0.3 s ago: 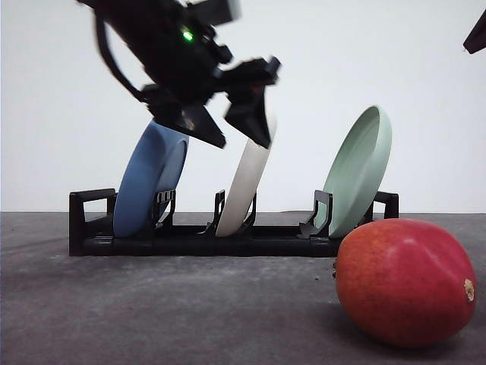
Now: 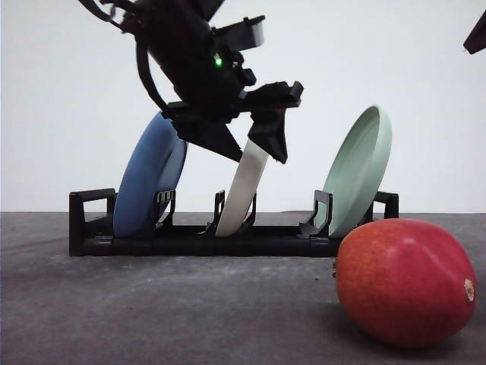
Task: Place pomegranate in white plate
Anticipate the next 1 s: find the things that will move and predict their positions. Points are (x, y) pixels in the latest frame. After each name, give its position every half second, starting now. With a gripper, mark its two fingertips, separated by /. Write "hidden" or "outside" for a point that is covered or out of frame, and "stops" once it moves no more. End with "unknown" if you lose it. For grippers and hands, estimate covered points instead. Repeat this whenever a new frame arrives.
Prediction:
white plate: (248, 174) (248, 174) (245, 156)
robot's left gripper: (260, 164)/(287, 163) (276, 165)/(277, 165) (274, 139)/(275, 139)

